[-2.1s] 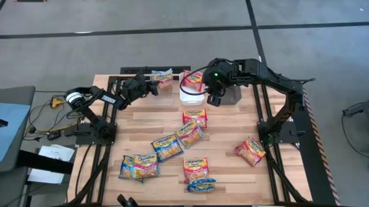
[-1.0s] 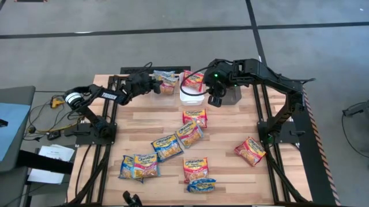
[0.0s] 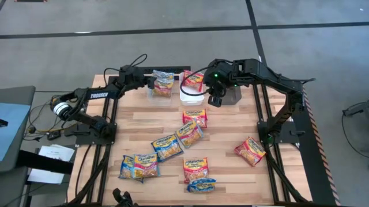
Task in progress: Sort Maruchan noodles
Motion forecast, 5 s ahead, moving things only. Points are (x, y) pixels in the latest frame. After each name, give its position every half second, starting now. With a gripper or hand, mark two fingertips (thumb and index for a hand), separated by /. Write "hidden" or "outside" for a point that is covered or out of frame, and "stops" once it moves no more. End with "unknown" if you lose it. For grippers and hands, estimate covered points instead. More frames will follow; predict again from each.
robot's left gripper: (153, 77)/(157, 78) (149, 69)/(153, 71) (143, 67)/(146, 69) (142, 63)/(144, 66) (149, 75)/(149, 79) (153, 87)/(153, 92) (154, 91)/(153, 97) (153, 95)/(152, 101) stops
robot's right gripper: (207, 91)/(208, 85) (213, 94)/(214, 87) (219, 94)/(221, 88) (229, 92)/(232, 86) (239, 106)/(243, 102) (237, 124)/(240, 120) (241, 134)/(246, 131) (249, 152)/(256, 146) (251, 159)/(259, 154) (249, 155)/(257, 153) (249, 155)/(254, 154)

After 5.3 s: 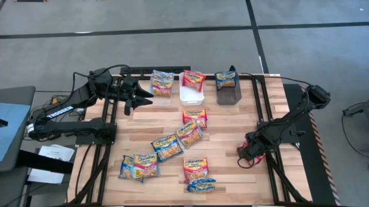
red noodle packet: (251, 152) (245, 148) (233, 138) (221, 116) (218, 87) (214, 58) (202, 58) (191, 71) (190, 80) (191, 82) (191, 85)
robot's left gripper: (153, 96)/(152, 101) (153, 96)/(152, 101) (153, 94)/(153, 99) (153, 88)/(154, 93) (152, 85)/(154, 90) (151, 82)/(153, 87) stops
robot's right gripper: (250, 154)/(251, 154) (246, 153)/(247, 153) (235, 145)/(235, 145) (223, 119)/(223, 119) (218, 88)/(218, 88) (218, 62)/(218, 62) (204, 58)/(204, 58) (195, 72)/(195, 72) (193, 81)/(193, 81) (194, 83)/(194, 83) (192, 86)/(195, 83)

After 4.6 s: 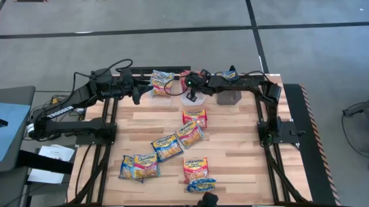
robot's left gripper: (150, 82)/(153, 86) (150, 83)/(153, 87) (150, 83)/(153, 87) (150, 83)/(153, 87) (150, 83)/(153, 87) (150, 83)/(153, 87) (147, 82)/(150, 87) (140, 83)/(143, 88) (140, 89)/(142, 94) (141, 94)/(143, 100) (141, 95)/(143, 100)
robot's right gripper: (194, 84)/(194, 83) (192, 87)/(195, 83) (189, 85)/(193, 80) (187, 96)/(191, 93) (191, 96)/(194, 92) (189, 92)/(193, 88) (190, 90)/(193, 85) (200, 100)/(203, 95) (210, 110)/(213, 104) (214, 142)/(218, 133) (218, 174)/(219, 163)

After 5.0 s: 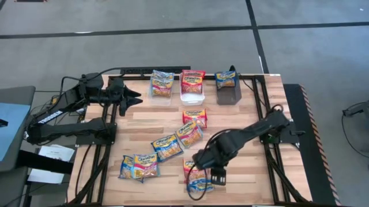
dark blue noodle packet: (201, 185) (201, 185) (201, 185) (203, 184) (204, 177) (202, 144) (201, 112) (208, 83) (224, 71) (231, 76) (229, 79)
robot's left gripper: (141, 95)/(143, 100) (141, 96)/(142, 101) (141, 96)/(142, 102) (140, 97)/(142, 102) (140, 97)/(142, 102) (140, 97)/(142, 102) (140, 97)/(142, 102) (139, 92)/(142, 97) (137, 88)/(140, 92) stops
robot's right gripper: (218, 174)/(219, 163) (210, 182)/(209, 172) (207, 186)/(207, 175) (208, 185)/(208, 178) (211, 178)/(211, 178) (212, 163)/(212, 163) (206, 123)/(206, 123) (218, 80)/(218, 80) (233, 65)/(233, 65) (239, 74)/(239, 74) (235, 79)/(235, 79)

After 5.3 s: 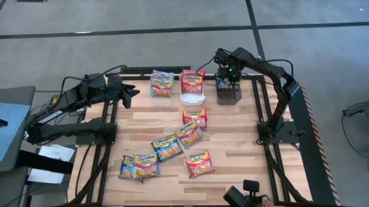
hand on the right: (259, 205)/(265, 198) (258, 205)/(262, 197) (254, 200)/(258, 191) (253, 197)/(258, 188) (250, 199)/(257, 191) (244, 206)/(254, 202) outside outside outside outside outside
robot's left gripper: (136, 86)/(140, 91) (136, 86)/(140, 91) (136, 86)/(140, 91) (136, 86)/(140, 91) (135, 86)/(139, 90) (138, 83)/(142, 89) (139, 82)/(142, 88) (136, 92)/(138, 98) (137, 98)/(138, 104) stops
robot's right gripper: (235, 81)/(235, 81) (234, 83)/(234, 83) (230, 81)/(230, 79) (228, 79)/(229, 75) (225, 74)/(227, 69) (223, 79)/(224, 73) (222, 94)/(225, 88) (214, 120)/(217, 114) (210, 148)/(213, 142) (190, 156)/(194, 151) (186, 135)/(191, 131)

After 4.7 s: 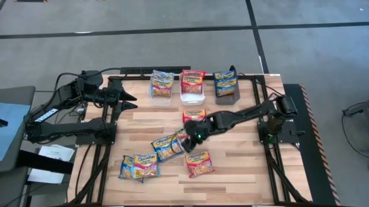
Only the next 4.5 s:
light blue noodle packet: (189, 134) (189, 134) (189, 134) (190, 135) (190, 137) (189, 140) (182, 135) (174, 122) (170, 109) (171, 103)
robot's left gripper: (137, 99)/(138, 106) (137, 99)/(138, 105) (137, 98)/(138, 104) (137, 97)/(138, 103) (137, 97)/(138, 102) (137, 96)/(138, 102) (137, 96)/(138, 102) (140, 98)/(142, 102) (151, 97)/(155, 101) (161, 96)/(164, 99)
robot's right gripper: (183, 147)/(188, 143) (191, 132)/(196, 129) (193, 128)/(198, 124) (193, 128)/(198, 124) (191, 133)/(196, 129) (193, 131)/(194, 131) (183, 127)/(183, 127) (174, 113)/(174, 113) (172, 101)/(172, 101) (172, 95)/(172, 95)

